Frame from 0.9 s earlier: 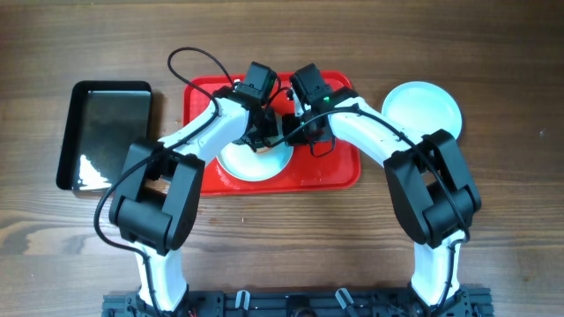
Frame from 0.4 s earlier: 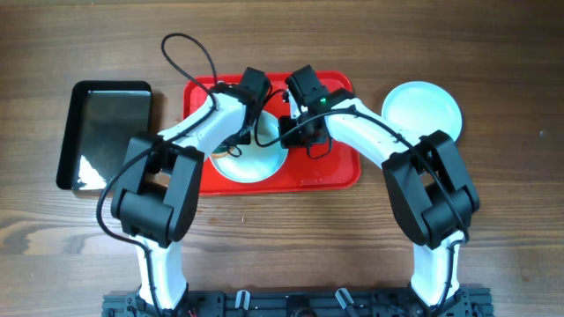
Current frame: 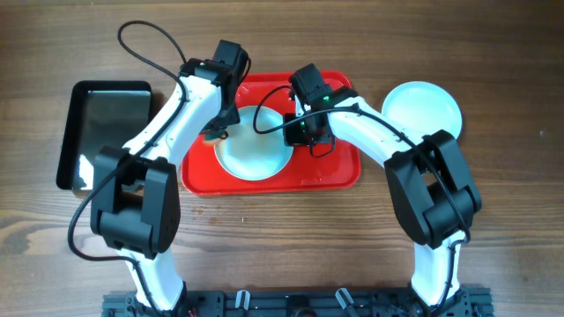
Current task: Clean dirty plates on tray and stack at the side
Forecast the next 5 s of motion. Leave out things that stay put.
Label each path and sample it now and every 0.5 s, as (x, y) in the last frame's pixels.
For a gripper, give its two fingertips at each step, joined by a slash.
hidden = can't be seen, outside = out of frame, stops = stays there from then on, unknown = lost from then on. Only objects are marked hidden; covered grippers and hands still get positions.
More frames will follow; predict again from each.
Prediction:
light blue plate: (254, 143) (246, 145) (225, 143) (219, 142) (228, 142) (250, 141) (249, 142) (267, 134) (316, 87) (318, 75) (323, 88)
orange sponge: (215, 135) (218, 154) (200, 138) (183, 133) (194, 137) (246, 144) (226, 148) hidden (211, 139) stops
robot's left gripper: (208, 128)/(208, 128) (240, 156)/(240, 156) (182, 123)/(182, 123) (172, 126)/(173, 126) (187, 130)/(187, 130) (248, 141)/(248, 141) (211, 140)/(211, 140) (212, 122)/(212, 122) (205, 131)/(205, 130) stops
robot's right gripper: (293, 140)/(293, 140) (294, 140)/(294, 140) (298, 139)/(299, 139) (246, 136)/(268, 133) (269, 140)/(269, 140) (289, 139)/(289, 139) (286, 142)/(286, 142) (305, 141)/(305, 141) (362, 71)/(362, 71) (345, 58)/(346, 58) (329, 75)/(330, 75)

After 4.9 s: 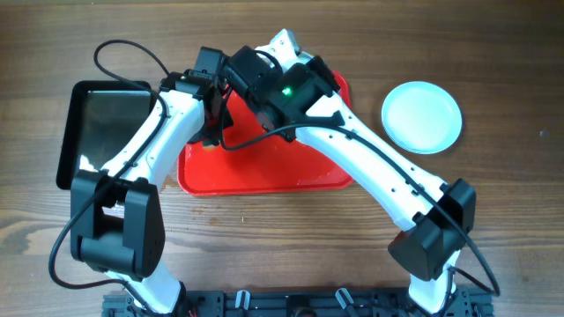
light blue plate: (307, 85) (387, 100) (421, 116) stops
orange sponge: (211, 140) (212, 139) (207, 139) (134, 135) (113, 137) stops
robot's left gripper: (206, 131)/(206, 131) (206, 131)/(206, 131) (207, 129)/(207, 129) (109, 128)/(111, 126) (96, 124)/(126, 89) (121, 131)/(148, 94) (122, 131)/(149, 94) (122, 131)/(149, 94) (122, 131)/(149, 93) (150, 148)/(187, 130) (159, 166)/(197, 161)
robot's right gripper: (328, 73)/(329, 73) (462, 79)/(463, 79) (433, 109)/(471, 125) (320, 112)/(353, 119) (332, 135)/(369, 137) (394, 198)/(442, 198) (405, 169)/(456, 157) (403, 162)/(452, 159) stops

